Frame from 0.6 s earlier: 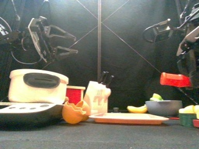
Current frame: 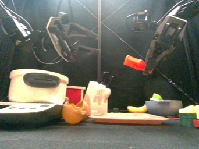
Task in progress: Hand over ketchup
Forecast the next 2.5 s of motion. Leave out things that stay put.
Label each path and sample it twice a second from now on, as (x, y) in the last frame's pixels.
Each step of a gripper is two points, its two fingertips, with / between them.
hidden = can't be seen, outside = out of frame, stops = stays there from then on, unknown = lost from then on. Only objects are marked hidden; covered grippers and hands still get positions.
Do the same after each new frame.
red ketchup bottle: (137, 64) (132, 64) (129, 65) stops
left gripper: (98, 37)/(100, 51) (116, 47)/(115, 60) (125, 54)/(123, 66) (127, 62)/(125, 69) stops
right gripper: (148, 72)/(145, 74) (142, 72)/(139, 74) (139, 73)/(137, 75) (138, 73)/(135, 75) (138, 74)/(136, 76) (141, 72)/(138, 79)

